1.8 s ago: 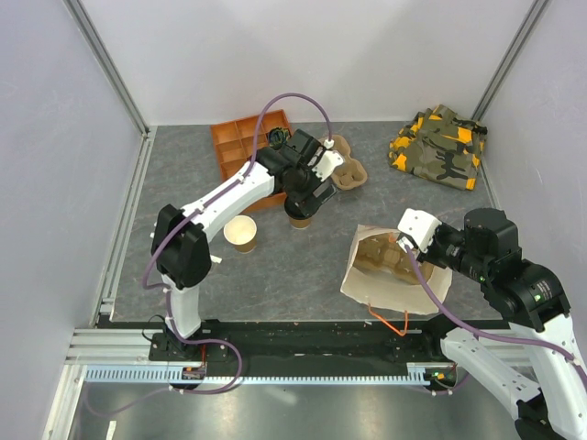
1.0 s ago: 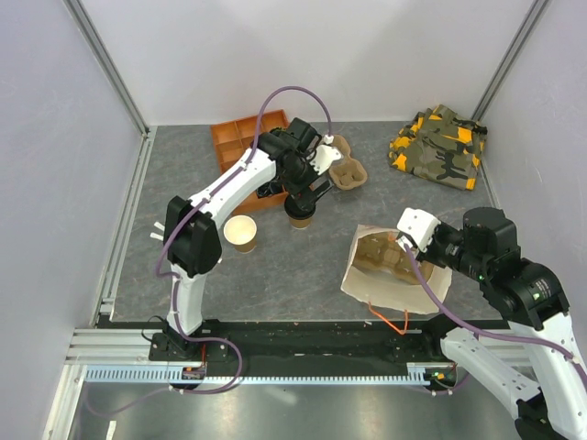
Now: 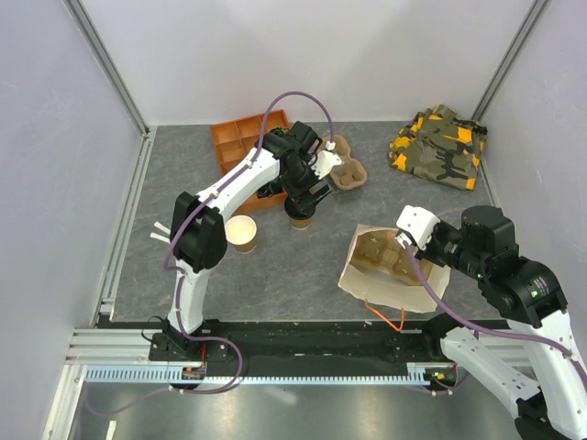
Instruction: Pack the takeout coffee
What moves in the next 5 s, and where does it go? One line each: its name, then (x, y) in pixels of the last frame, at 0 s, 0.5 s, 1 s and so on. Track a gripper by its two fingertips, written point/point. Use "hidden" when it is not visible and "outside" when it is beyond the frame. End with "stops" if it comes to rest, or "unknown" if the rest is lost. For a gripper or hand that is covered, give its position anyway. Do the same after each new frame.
coffee cup with black lid: (299, 214) (299, 214) (299, 213) (299, 209) (307, 193) (316, 203) (334, 220) hidden hidden hidden hidden
paper bag with orange handles: (393, 269) (393, 269) (393, 269) (392, 269) (392, 267) (390, 257) (372, 254) (372, 257) (372, 261) (368, 262) (364, 261)
brown pulp cup carrier: (390, 256) (390, 256) (390, 256) (388, 256) (388, 257) (385, 256) (371, 258) (370, 262) (369, 267) (366, 272) (364, 274)
robot's left gripper: (297, 193)/(310, 214) (297, 193)/(310, 212) (297, 193)/(308, 211) (294, 195)/(305, 214) (292, 168)/(306, 190) (300, 181)/(309, 214) (320, 194)/(323, 231) (344, 205)/(344, 241) (353, 224)/(347, 258) (358, 229)/(350, 260) (356, 237)/(345, 266)
robot's right gripper: (414, 232)/(414, 232) (414, 232)/(414, 232) (414, 232)/(414, 232) (414, 232)/(414, 232) (410, 234)/(410, 234) (398, 235)/(398, 235) (395, 225)/(395, 225) (396, 226)/(396, 226) (395, 228)/(395, 228) (391, 230)/(391, 230) (388, 231)/(388, 231)

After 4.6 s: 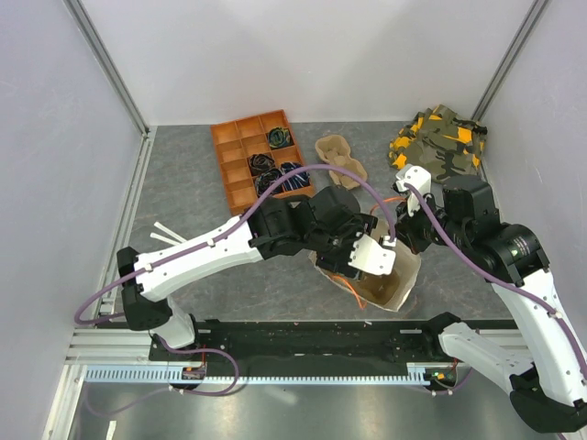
paper bag with orange handles: (367, 262) (363, 261) (364, 267) (362, 269) (361, 272) (363, 270) (367, 268) stops
robot's left gripper: (357, 230)/(349, 260) (355, 239)/(343, 267) (348, 239)/(336, 266) (348, 242)/(336, 268) (349, 250)/(336, 275) (349, 253)/(337, 277) (351, 253)/(338, 277) (356, 252)/(343, 276) (356, 252)/(343, 276) (355, 249)/(340, 278) (355, 249)/(339, 278)
robot's right gripper: (390, 230)/(390, 230) (388, 229)/(388, 229) (388, 234)/(388, 234) (386, 237)/(386, 237) (386, 240)/(386, 240) stops

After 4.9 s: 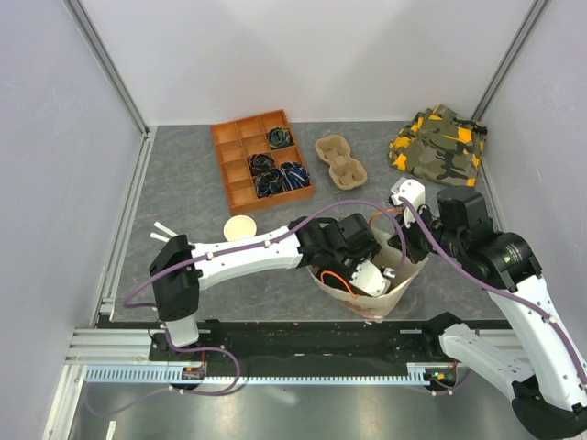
coffee cup with black lid: hidden hidden hidden (342, 272) (343, 269) (344, 264) (346, 260) stops
robot's left gripper: (354, 249)/(338, 279) (356, 247)/(340, 277) (357, 242)/(342, 274) (356, 234)/(342, 268) (355, 214)/(347, 249) (354, 209)/(348, 245) (356, 205)/(354, 239) (354, 204)/(355, 238) (339, 166)/(349, 200) (318, 155)/(334, 184) (309, 159)/(327, 184)
robot's right gripper: (389, 241)/(389, 241) (389, 241)/(389, 241) (389, 241)/(389, 241) (390, 238)/(390, 238) (388, 234)/(388, 234) (387, 232)/(387, 232) (388, 232)/(388, 232) (388, 232)/(388, 232) (388, 231)/(388, 231) (383, 237)/(393, 225) (381, 244)/(403, 217)

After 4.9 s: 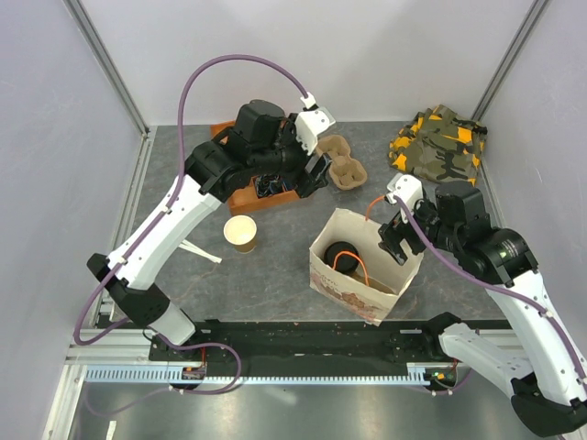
robot's left gripper: (310, 156)/(328, 182) (293, 156)/(314, 175) (240, 164)/(266, 168) (187, 198)/(214, 207) (170, 223)/(180, 240) (188, 238)/(187, 249) (190, 249)/(188, 258) (190, 248)/(189, 255) (189, 254)/(189, 256) (190, 241)/(189, 246) (200, 234)/(198, 241)
robot's right gripper: (380, 243)/(401, 218) (387, 240)/(411, 211) (416, 223)/(451, 192) (473, 190)/(521, 192) (447, 179)/(483, 183) (442, 180)/(476, 186) (443, 184)/(477, 190) (444, 188)/(477, 194) stops

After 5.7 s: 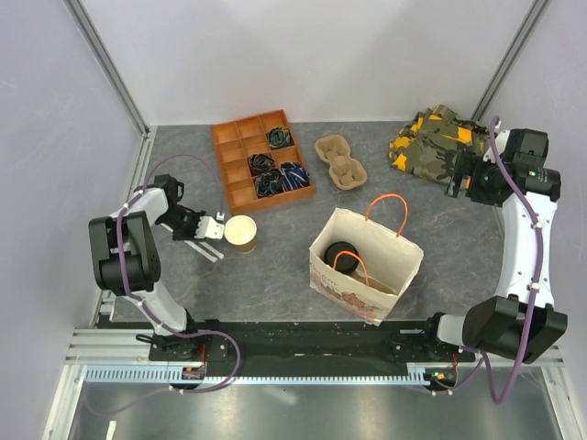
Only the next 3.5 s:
white wrapped straw: (192, 235) (193, 238) (199, 180) (293, 156) (361, 228) (368, 280) (369, 290) (369, 290)
white wrapped straw: (184, 240) (179, 274) (177, 279) (173, 281) stops
robot's left gripper: (200, 235)/(198, 241) (200, 240)/(200, 240) (204, 186)/(204, 186) (286, 148)/(286, 148) (362, 227)/(362, 227) (362, 226)/(358, 252) (319, 144)/(331, 183) (225, 152)/(251, 160)
robot's right gripper: (448, 192)/(482, 200) (449, 193)/(483, 200) (449, 191)/(483, 198) (446, 188)/(479, 195) (444, 190)/(477, 197) (444, 190)/(477, 197) (442, 182)/(475, 188) (431, 167)/(459, 170)

